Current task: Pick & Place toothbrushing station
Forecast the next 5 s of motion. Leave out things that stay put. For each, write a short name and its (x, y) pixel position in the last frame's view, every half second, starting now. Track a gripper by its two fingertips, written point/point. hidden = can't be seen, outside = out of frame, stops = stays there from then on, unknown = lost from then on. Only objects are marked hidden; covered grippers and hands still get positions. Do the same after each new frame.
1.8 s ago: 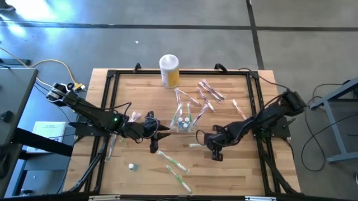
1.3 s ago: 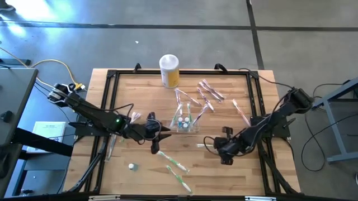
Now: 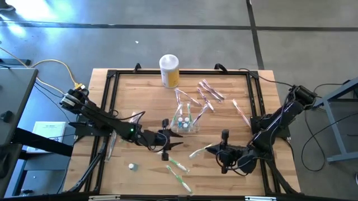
green wrapped toothbrush: (202, 151) (200, 154) (198, 157) (196, 158) (194, 155) (193, 152) (191, 150) (190, 147) (189, 147) (186, 147) (178, 146)
robot's left gripper: (184, 137)/(184, 142) (185, 139)/(185, 144) (186, 142)/(186, 147) (188, 144)/(187, 150) (189, 141)/(187, 153) (191, 140)/(189, 152) (194, 140)/(193, 152) (194, 143)/(194, 149) (194, 146)/(194, 147) (194, 146)/(194, 147) (191, 145)/(191, 146)
robot's right gripper: (206, 149)/(206, 149) (204, 153)/(204, 153) (203, 154)/(203, 154) (201, 154)/(201, 154) (200, 153)/(200, 153) (195, 144)/(195, 144) (195, 144)/(195, 144) (196, 144)/(196, 144) (195, 144)/(195, 144) (197, 146)/(197, 140) (203, 149)/(205, 136)

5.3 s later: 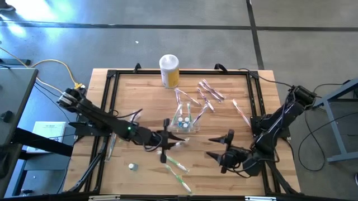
green wrapped toothbrush: (174, 146) (167, 129) (169, 120) (170, 120) (171, 120) stops
robot's left gripper: (185, 141)/(185, 142) (175, 123)/(176, 124) (174, 117)/(174, 117) (173, 118)/(173, 119) (172, 116)/(174, 120) (173, 117)/(174, 121) (173, 117)/(174, 121) (168, 110)/(169, 115) (157, 130)/(157, 135) (157, 134)/(157, 140) (160, 138)/(159, 148)

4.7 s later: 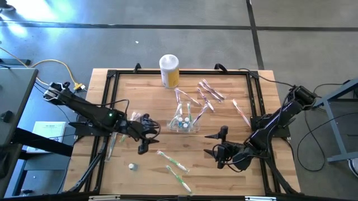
small teal bottle with white cap: (133, 167) (133, 167) (133, 167) hidden hidden hidden hidden hidden hidden hidden (175, 137)
robot's left gripper: (160, 134)/(160, 141) (154, 146)/(155, 155) (132, 160)/(139, 165) (126, 164)/(135, 168) (127, 167)/(135, 171) (128, 165)/(137, 168) (128, 164)/(137, 168) (127, 166)/(136, 170) (131, 165)/(135, 167) (140, 162)/(142, 164) (167, 138)/(167, 141)

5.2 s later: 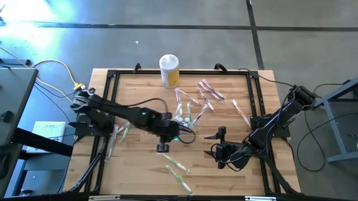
small teal bottle with white cap: (175, 137) hidden hidden hidden hidden hidden hidden hidden (179, 126) stops
robot's left gripper: (173, 134)/(173, 137) (179, 126)/(179, 129) (179, 125)/(179, 128) (180, 124)/(179, 127) (179, 124)/(179, 127) (180, 126)/(179, 130) (180, 126)/(179, 130) (182, 124)/(181, 128) (178, 121)/(178, 125) (173, 123)/(173, 128) (164, 123)/(164, 128)
robot's right gripper: (204, 150)/(204, 138) (205, 150)/(205, 138) (205, 150)/(205, 138) (205, 150)/(205, 138) (205, 150)/(205, 138) (205, 150)/(205, 138) (205, 150)/(205, 138) (205, 150)/(205, 138) (206, 150)/(206, 138) (215, 154)/(214, 143) (229, 128)/(236, 120)

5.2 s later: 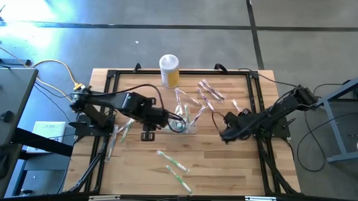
pink wrapped toothbrush: (242, 113) (242, 113) (242, 113) (242, 113) (242, 113) (242, 114) (238, 116) (228, 121) (209, 128) (198, 124) (196, 123)
robot's left gripper: (155, 121)/(155, 126) (152, 128)/(151, 133) (160, 123)/(160, 128) (160, 125)/(160, 129) (160, 126)/(160, 130) (163, 130)/(163, 134) (164, 130)/(164, 134) stops
robot's right gripper: (231, 124)/(238, 117) (235, 114)/(242, 108) (234, 106)/(241, 101) (234, 107)/(241, 103) (233, 109)/(240, 104) (234, 109)/(235, 109) (235, 111)/(235, 111) (217, 118)/(217, 117) (203, 128)/(203, 128) (201, 121)/(201, 120) (200, 121)/(200, 120)

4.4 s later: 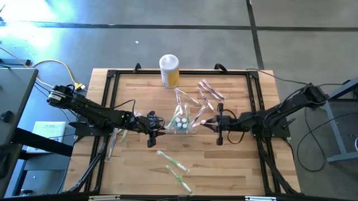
pink wrapped toothbrush: (199, 124) (197, 123) (195, 122) (193, 121) (193, 121) stops
robot's left gripper: (166, 130)/(166, 134) (166, 130)/(166, 134) (166, 130)/(166, 134) (166, 130)/(166, 134) (166, 130)/(166, 134) (165, 130)/(165, 134) (147, 126)/(149, 129) (138, 117)/(141, 119) (137, 115)/(140, 117) (136, 114)/(139, 116) (132, 117)/(135, 120)
robot's right gripper: (200, 123)/(200, 123) (201, 120)/(201, 119) (196, 121)/(196, 121) (194, 120)/(195, 117) (194, 125)/(196, 113) (198, 121)/(203, 108) (204, 132)/(207, 117) (204, 133)/(207, 119) stops

